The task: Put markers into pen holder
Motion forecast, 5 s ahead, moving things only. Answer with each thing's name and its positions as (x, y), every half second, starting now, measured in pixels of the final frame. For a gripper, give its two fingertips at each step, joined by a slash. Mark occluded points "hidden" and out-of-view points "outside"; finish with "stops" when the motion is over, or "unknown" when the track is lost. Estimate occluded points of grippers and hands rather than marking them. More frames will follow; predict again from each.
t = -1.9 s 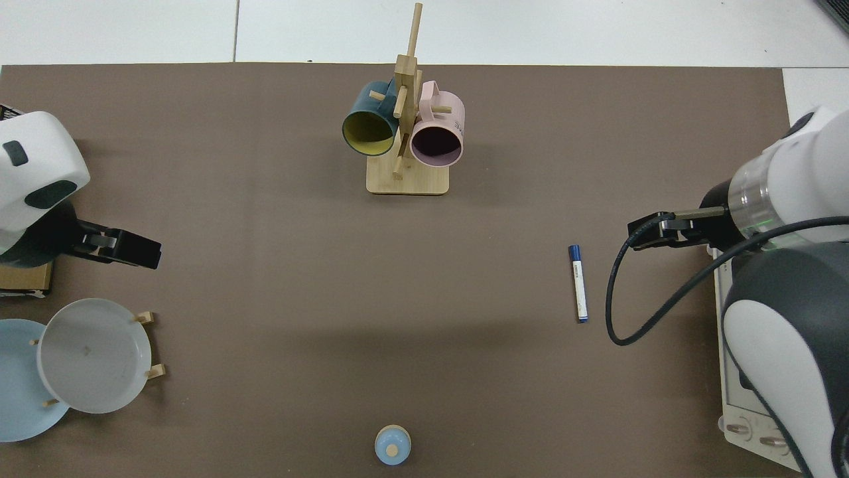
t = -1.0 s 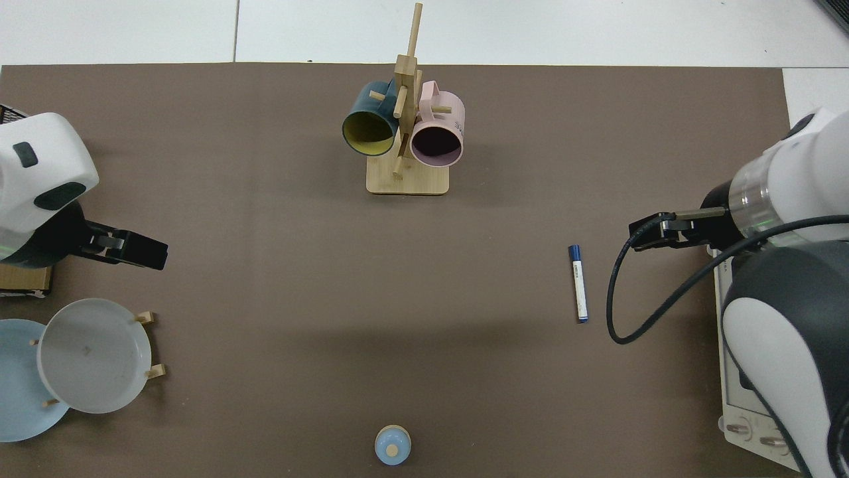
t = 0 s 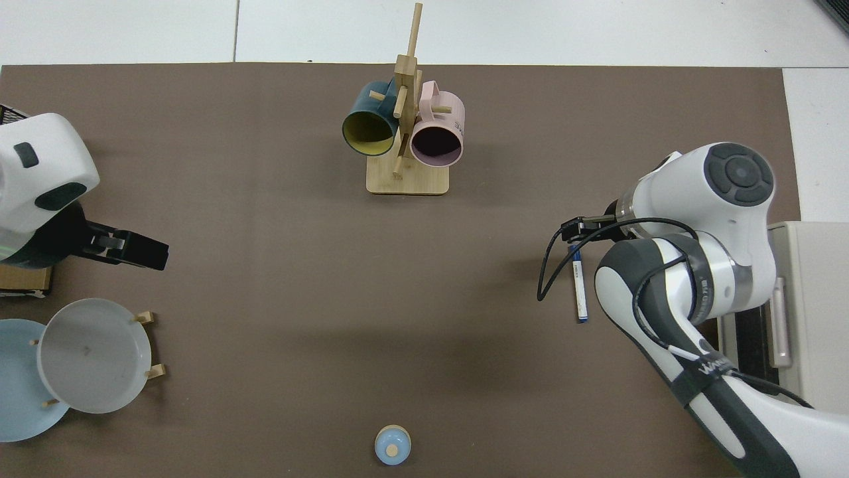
white marker with blue cap: (578, 283) (578, 283) (578, 283) (578, 283) (589, 282) (611, 285) (526, 285) (435, 305) (397, 310) (373, 309) (371, 300)
robot's left gripper: (162, 262)/(90, 249) (164, 263)/(92, 250) (164, 263)/(92, 250) (164, 263)/(93, 250) (170, 264)/(99, 250) (175, 264)/(105, 250) (171, 271)/(107, 244) (139, 272)/(116, 217) (191, 300)/(178, 241) (302, 330)/(292, 269) (349, 326)/(340, 283)
robot's right gripper: (611, 246)/(565, 246) (605, 258)/(561, 258) (584, 260)/(565, 261) (579, 262)/(571, 262) (592, 253)/(584, 253) (621, 252)/(611, 250) (550, 266)/(542, 258) (459, 294)/(454, 283) (403, 314)/(401, 302) (387, 308)/(386, 297) (386, 306)/(384, 295)

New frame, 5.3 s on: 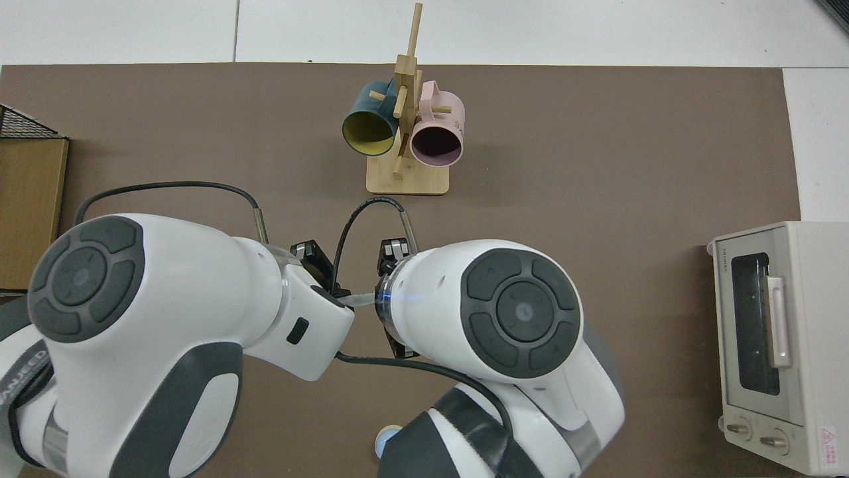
white marker with blue cap: (370, 299) (370, 299) (351, 298) (283, 288) (156, 267) (47, 247) hidden hidden hidden hidden hidden
robot's left gripper: (347, 311)/(344, 295) (347, 310)/(344, 297) (344, 309)/(341, 296) (298, 299)/(294, 287) (154, 277)/(148, 266) outside outside outside outside outside outside
robot's right gripper: (383, 303)/(382, 292) (383, 302)/(382, 291) (416, 303)/(405, 257) (519, 279)/(471, 235) (640, 237)/(576, 228) (680, 230)/(611, 236) (703, 227)/(633, 235) (717, 225)/(647, 231) stops

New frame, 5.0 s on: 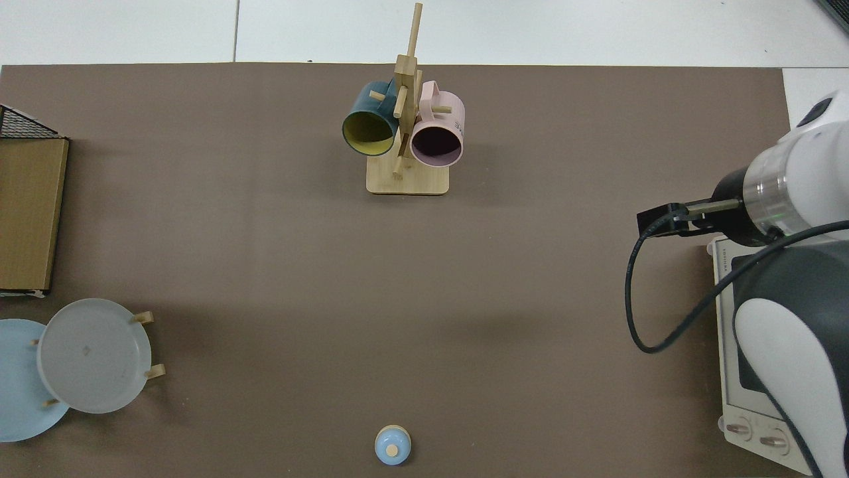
robot's left gripper: outside outside outside outside outside outside outside outside outside (38, 275)/outside (112, 258)/(38, 242)

